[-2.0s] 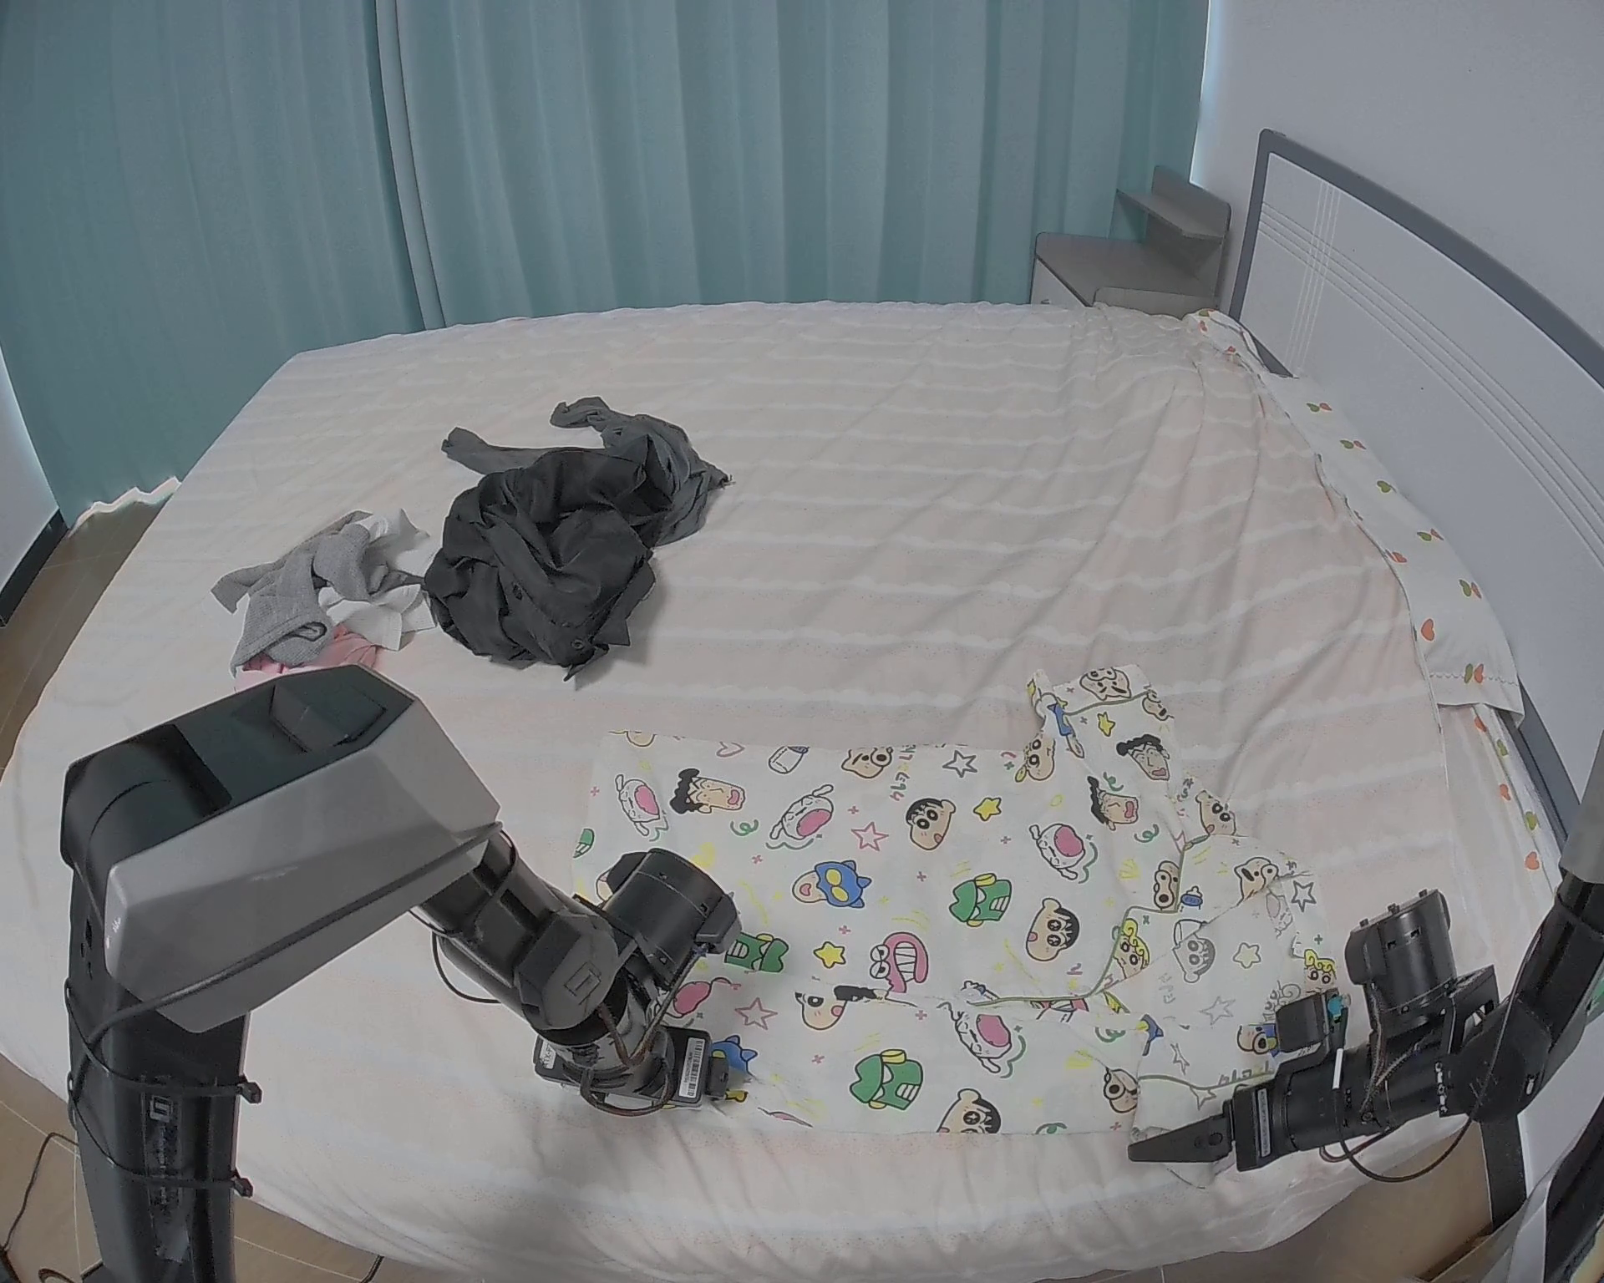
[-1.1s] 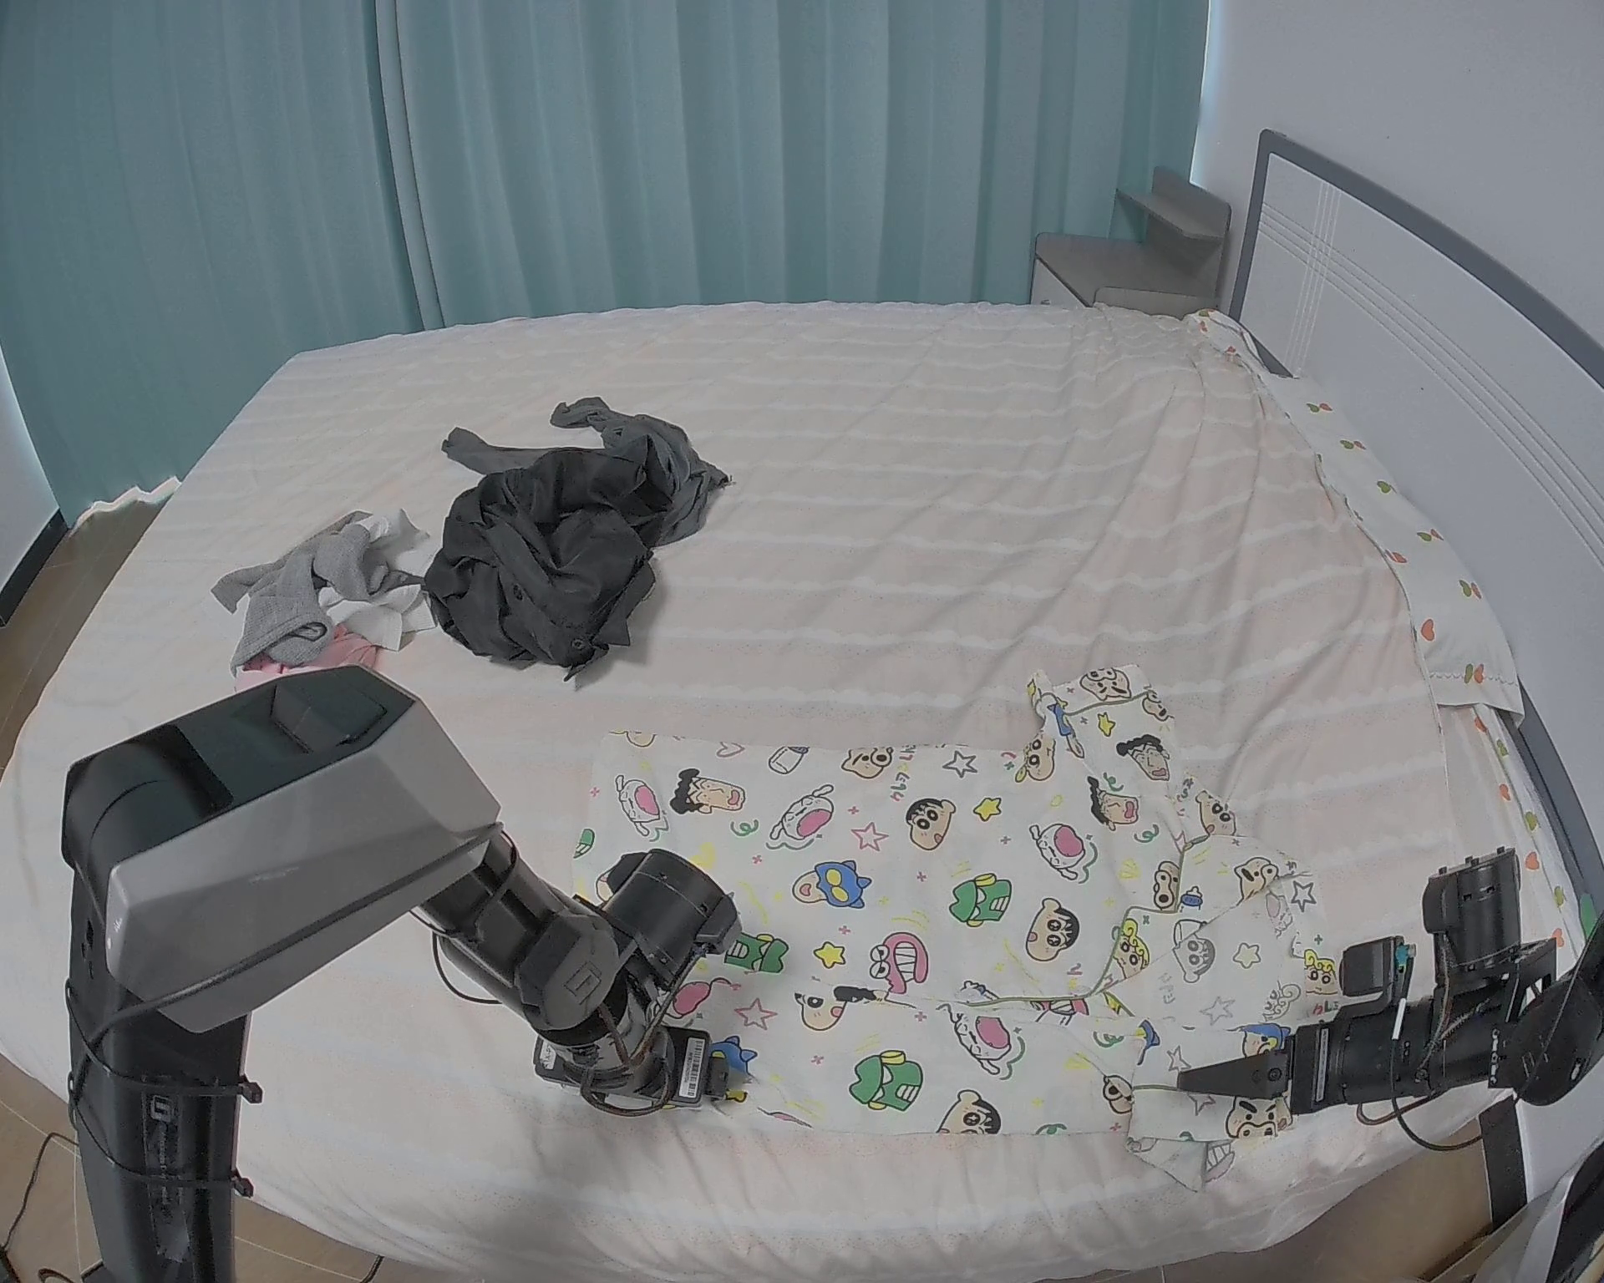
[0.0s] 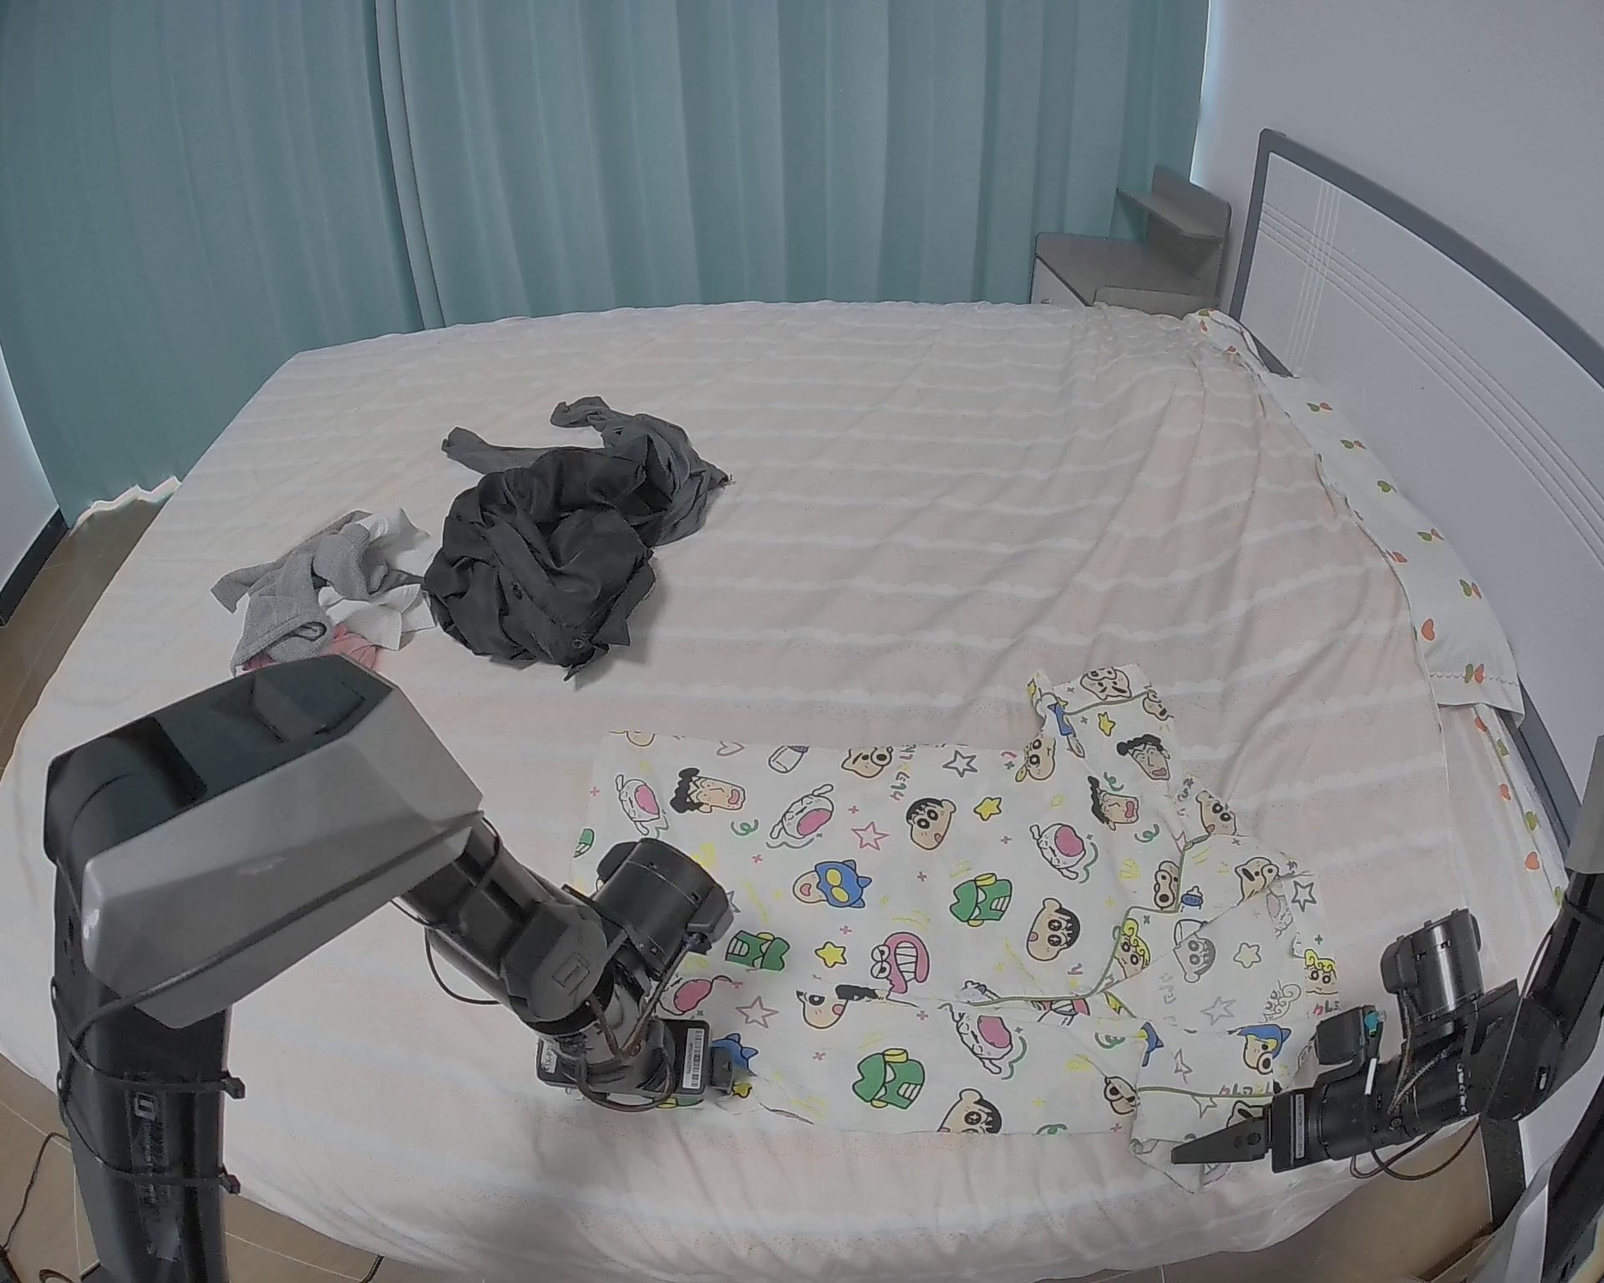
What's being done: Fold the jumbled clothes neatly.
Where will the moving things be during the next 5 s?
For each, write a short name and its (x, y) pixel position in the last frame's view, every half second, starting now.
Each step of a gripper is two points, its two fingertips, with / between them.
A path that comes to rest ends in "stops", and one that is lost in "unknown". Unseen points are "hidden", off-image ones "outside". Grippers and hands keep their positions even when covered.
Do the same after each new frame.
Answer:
white cartoon-print shirt: (952, 930) (949, 950) (945, 970) (927, 991) (889, 999) stops
robot's left gripper: (593, 1075)/(720, 1084) (599, 942)/(729, 901) (597, 928)/(721, 860) (613, 932)/(734, 855) (559, 924)/(684, 871) (446, 817)/(556, 806) (503, 842)/(601, 829) (506, 843)/(603, 827) (507, 837)/(601, 820) (537, 851)/(627, 830) (575, 841)/(579, 840)
robot's right gripper: (1174, 1146)/(1249, 1133) (1215, 1094)/(1286, 1080) (1223, 1084)/(1295, 1068) (1221, 1081)/(1293, 1065) (1221, 1065)/(1292, 1050) (1221, 1029)/(1291, 1020) (1205, 965)/(1263, 978) (1191, 982)/(1250, 993) (1190, 983)/(1250, 994) (1187, 985)/(1247, 997) (1165, 869)/(1234, 893)

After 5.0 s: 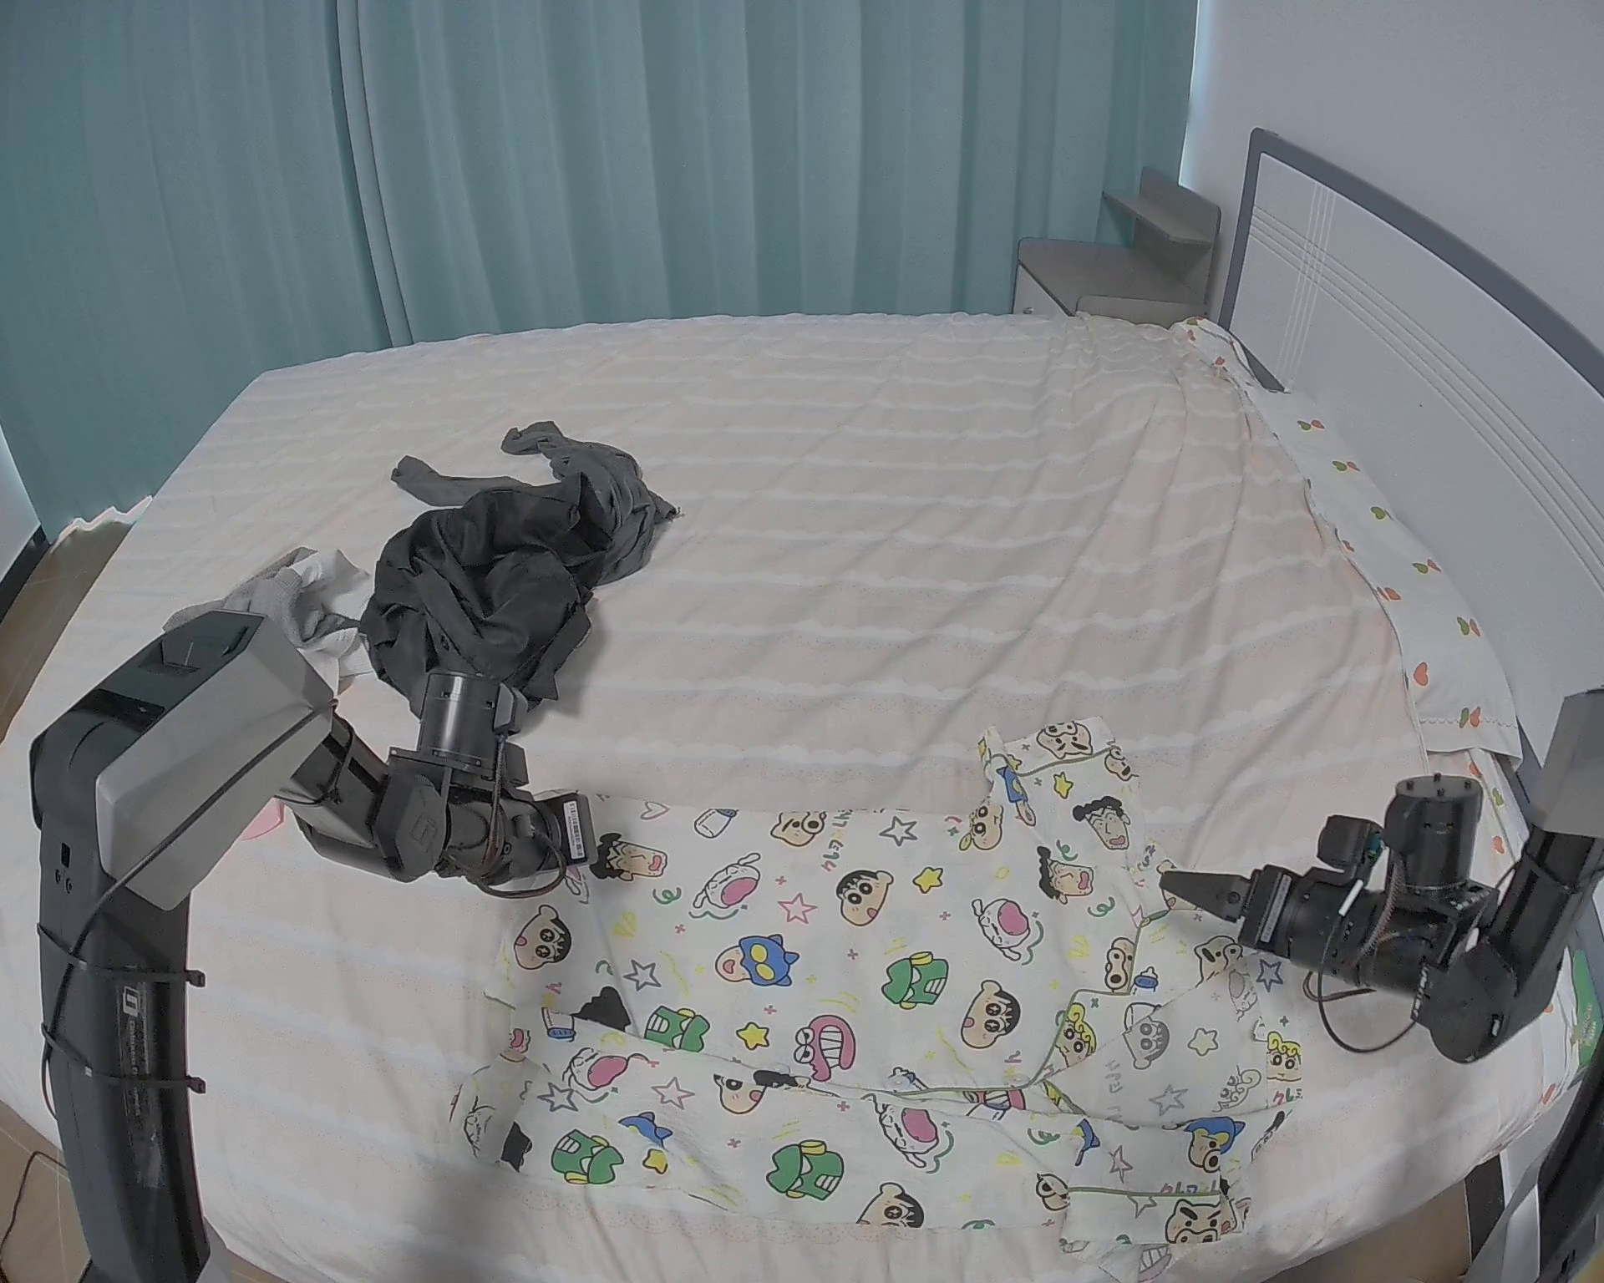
white cartoon-print shirt: (885, 1007) (882, 1006) (880, 1005) (880, 1005) (882, 999) (885, 992) (885, 975) (885, 977) (882, 990) (881, 1014) (881, 1039)
robot's left gripper: (575, 841)/(579, 840) (550, 811)/(554, 810) (533, 794)/(537, 793) (535, 796)/(540, 795) (540, 799)/(544, 798) (536, 790)/(540, 789) (537, 762)/(542, 761) (532, 767)/(537, 766) (542, 764)/(547, 763) (534, 785)/(539, 784) (528, 852)/(533, 851)
robot's right gripper: (1165, 869)/(1234, 893) (1097, 767)/(1174, 791) (1059, 772)/(1137, 787) (1038, 792)/(1108, 799) (1079, 779)/(1083, 779) (1103, 736)/(1107, 736) (1113, 710)/(1117, 710) (1124, 730)/(1128, 730) (1141, 764)/(1145, 764) (1161, 830)/(1165, 829) (1161, 919)/(1164, 918)

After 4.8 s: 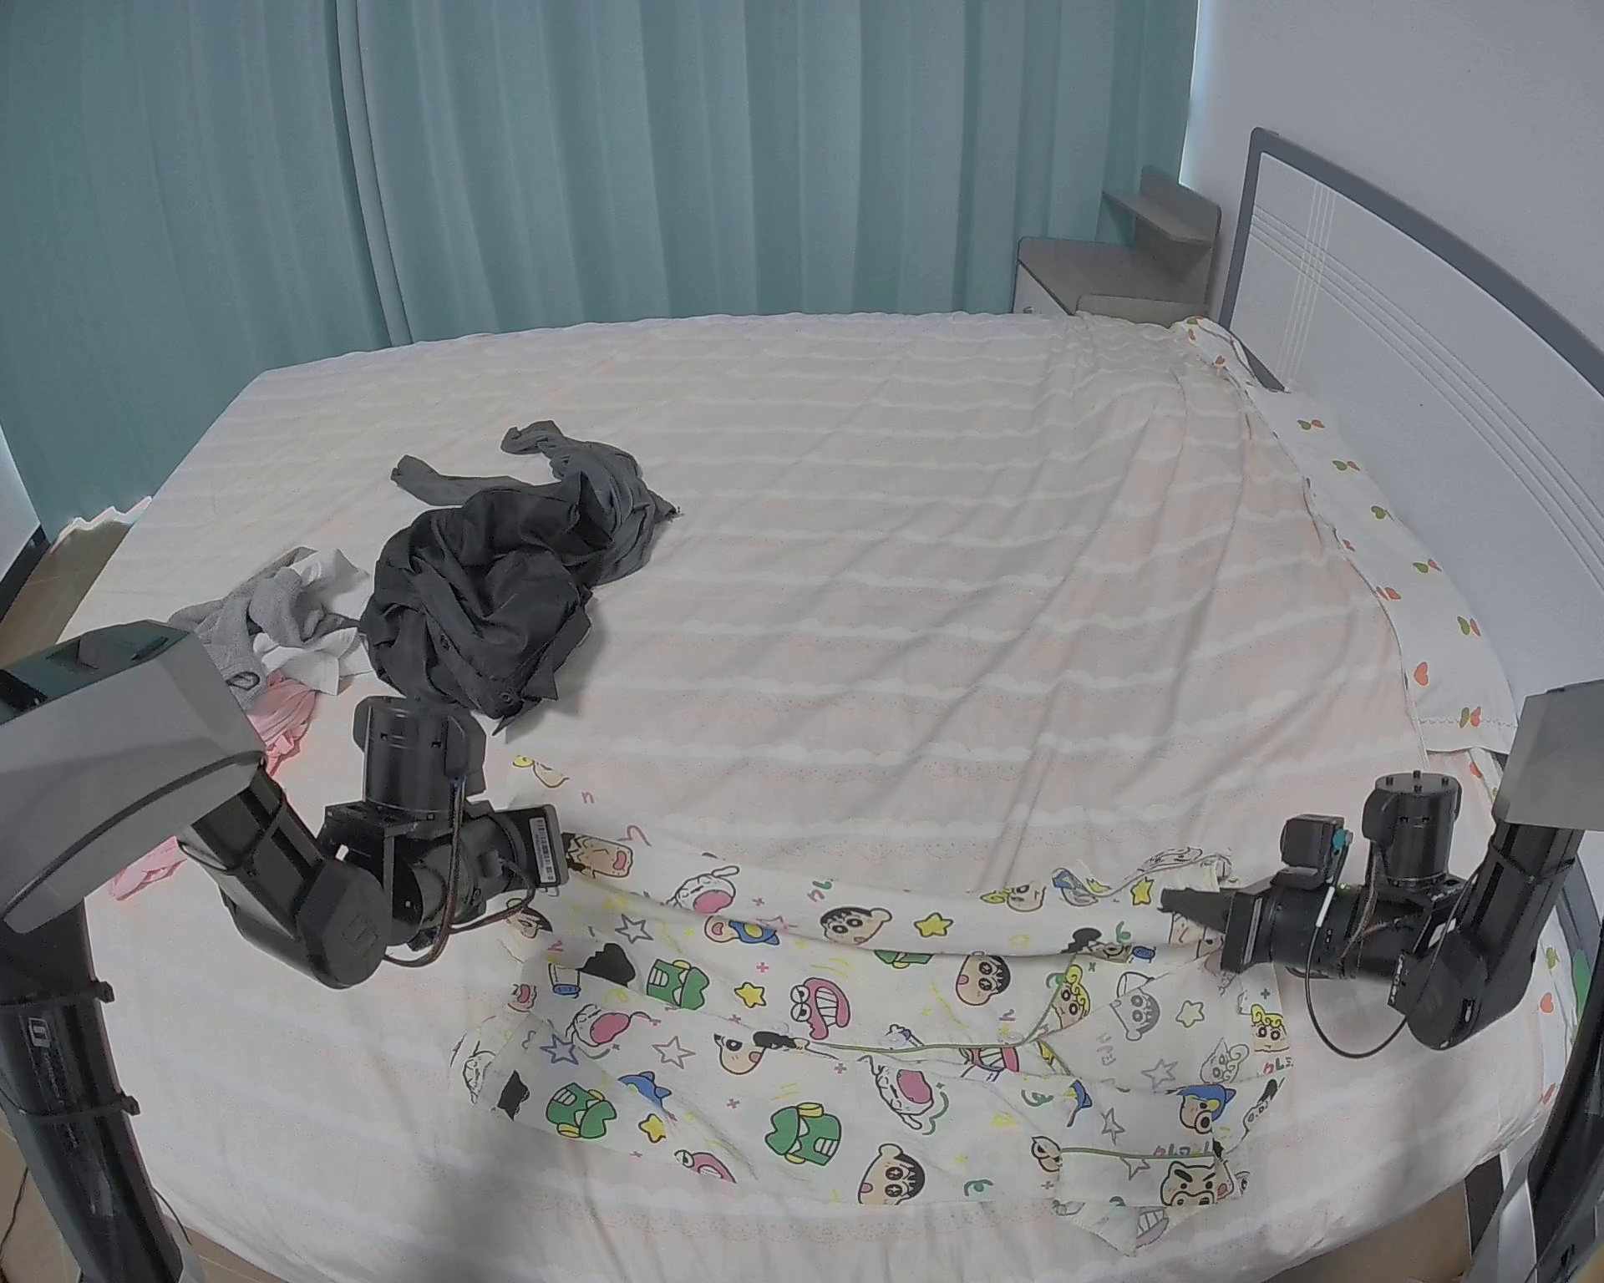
white cartoon-print shirt: (880, 1032) (882, 1050) (886, 1063) stops
robot's left gripper: (527, 825)/(532, 824) (534, 889)/(539, 889) (533, 954)/(538, 954) (536, 962)/(541, 962) (514, 969)/(563, 969) (469, 937)/(575, 929) (443, 934)/(529, 885) (467, 1044)/(530, 974) (481, 1093)/(540, 1027) (485, 1105)/(544, 1039) (486, 1108)/(546, 1042)
robot's right gripper: (1165, 884)/(1168, 883) (1155, 978)/(1158, 977) (1155, 1041)/(1158, 1039) (1155, 1073)/(1158, 1071) (1140, 1100)/(1171, 1082) (1151, 1085)/(1216, 1053) (1221, 1011)/(1285, 993) (1202, 923)/(1269, 899) (1111, 962)/(1185, 929) (1135, 1003)/(1208, 960) (1133, 1034)/(1203, 991)

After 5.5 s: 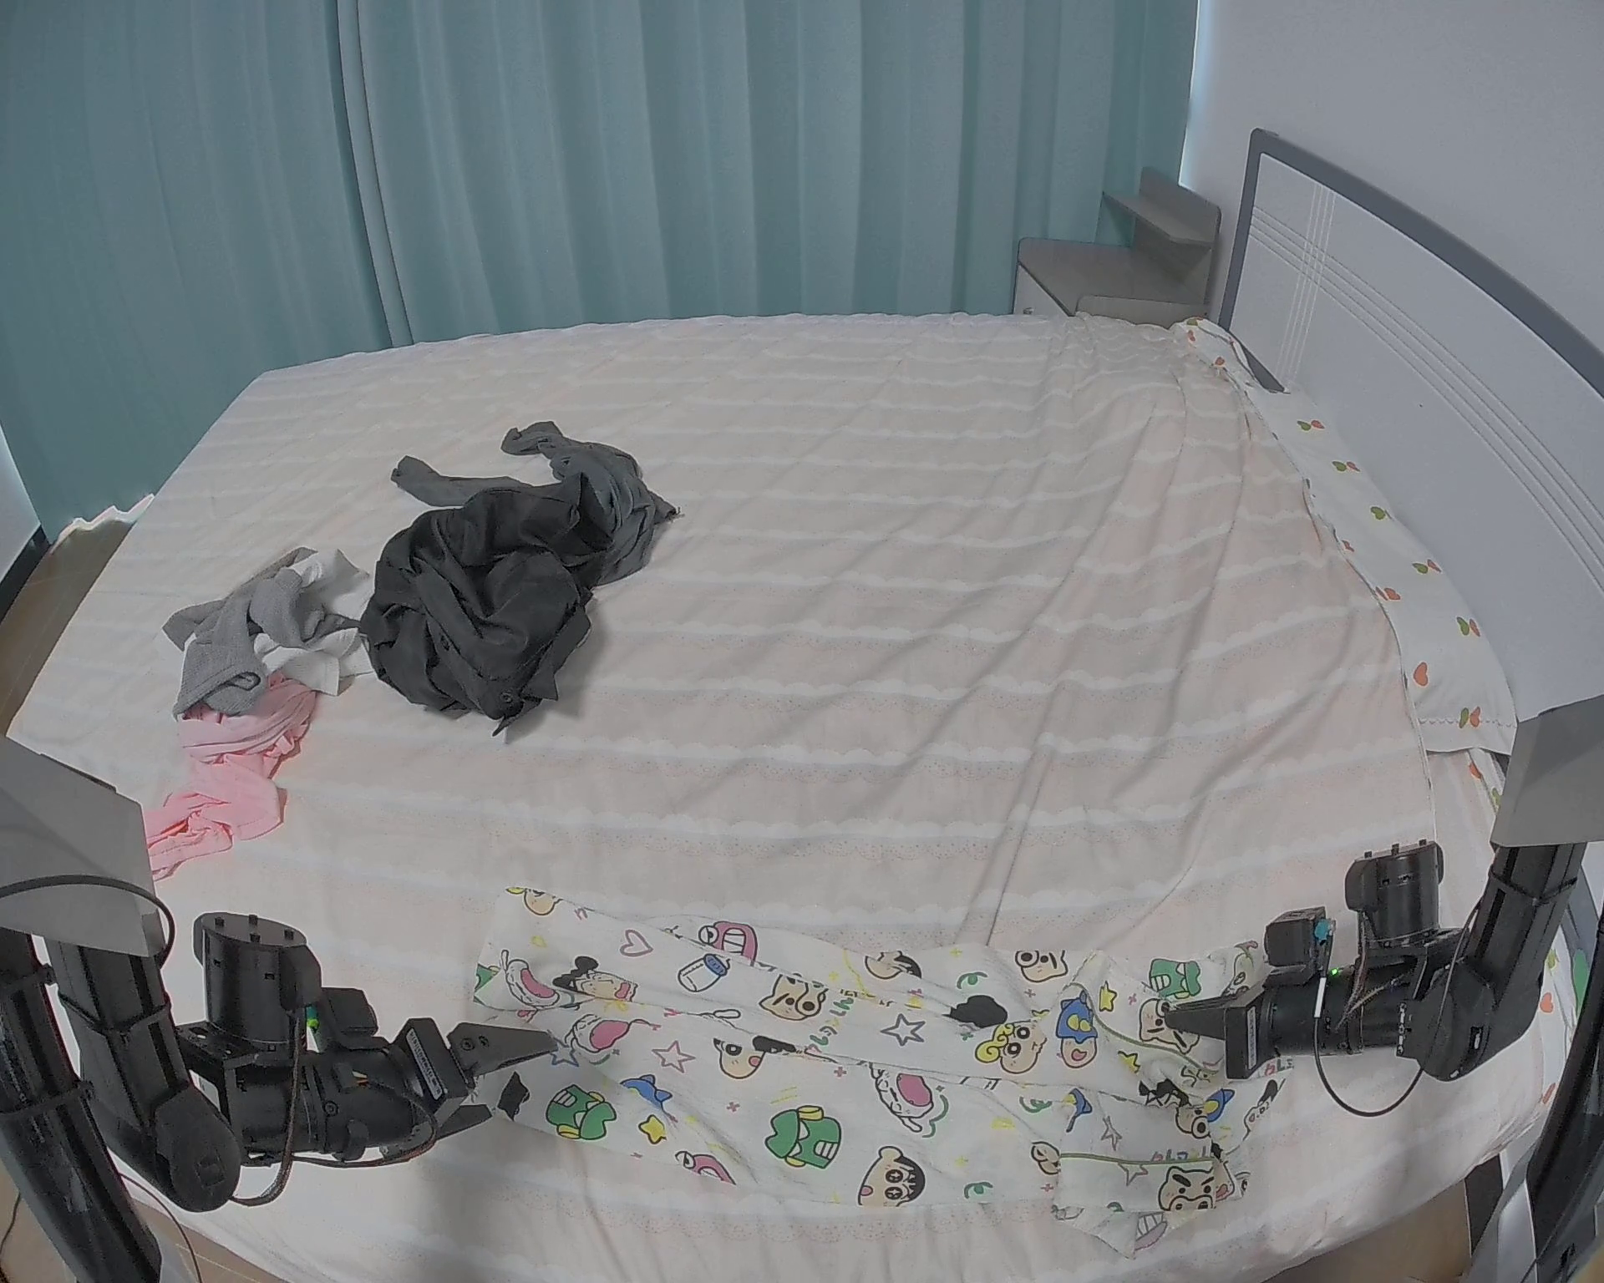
robot's left gripper: (486, 1108)/(547, 1042) (486, 1108)/(546, 1042) (486, 1108)/(546, 1042) (486, 1108)/(546, 1043) (487, 1109)/(548, 1044) (488, 1109)/(549, 1044) (487, 1109)/(548, 1044) (471, 1061)/(533, 1000) (434, 984)/(538, 976) (570, 930)/(677, 878) (560, 985)/(667, 952)
robot's right gripper: (1167, 1006)/(1171, 1004) (1166, 974)/(1170, 971) (1153, 938)/(1157, 935) (1139, 929)/(1174, 905) (1120, 920)/(1197, 891) (1075, 971)/(1149, 961) (1129, 999)/(1198, 1004) (1186, 951)/(1248, 969) (1240, 853)/(1284, 910) (1245, 835)/(1287, 897) (1238, 838)/(1282, 899)

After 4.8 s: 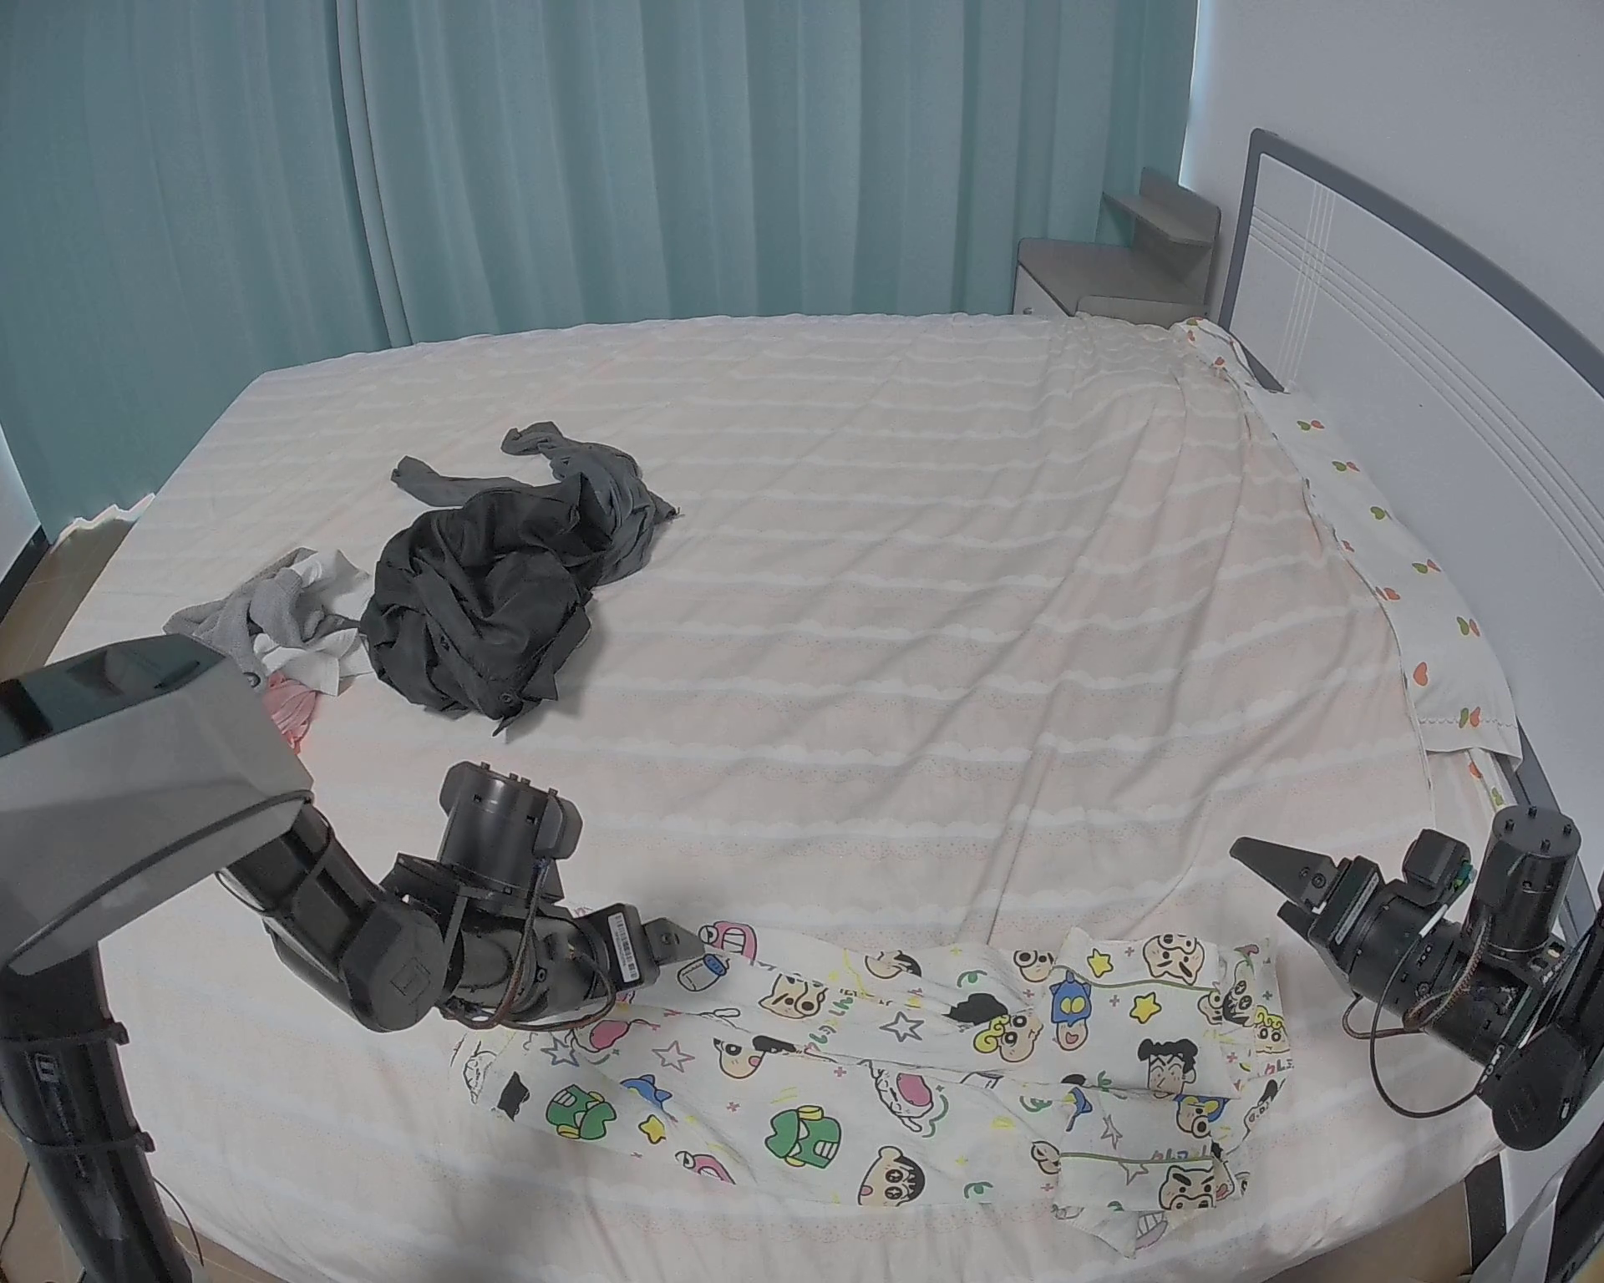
robot's left gripper: (584, 980)/(693, 943) (519, 986)/(622, 954) (470, 931)/(567, 894) (449, 952)/(547, 956) (473, 976)/(567, 987) (509, 992)/(600, 999) (534, 1001)/(587, 1005) (558, 1012)/(563, 1012) (527, 1004)/(533, 1004) (473, 993)/(561, 996) (420, 1002)/(503, 1018)

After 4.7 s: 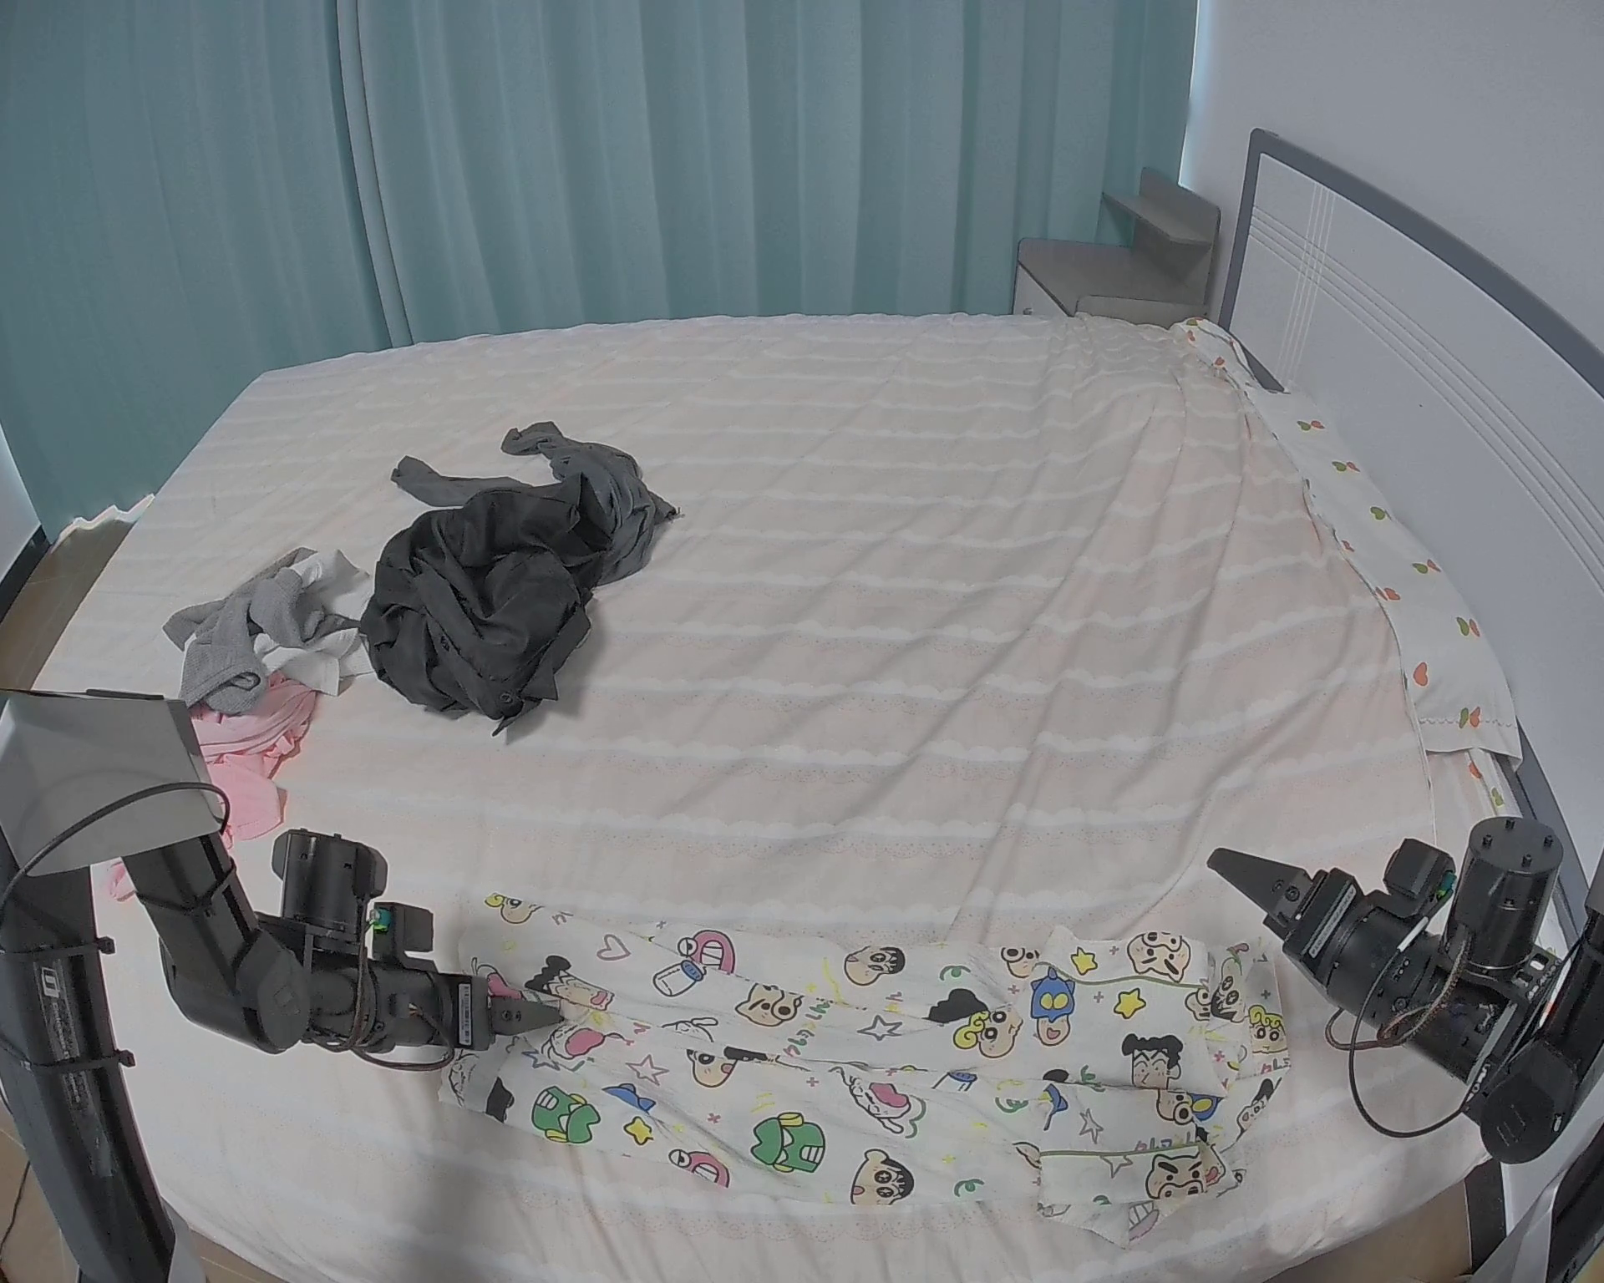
white cartoon-print shirt: (875, 1065) (875, 1065) (875, 1065) (875, 1065) (875, 1065) (875, 1066) (873, 1069) (859, 1064) (813, 1052) (728, 1040) (622, 1025)
robot's left gripper: (458, 1003)/(546, 1010) (405, 982)/(485, 987) (430, 958)/(521, 972) (444, 958)/(536, 974) (460, 954)/(552, 970) (489, 978)/(581, 998) (532, 1008)/(537, 1009) (500, 989)/(505, 990) (438, 972)/(443, 972) (349, 953)/(354, 953) (234, 927)/(239, 926)

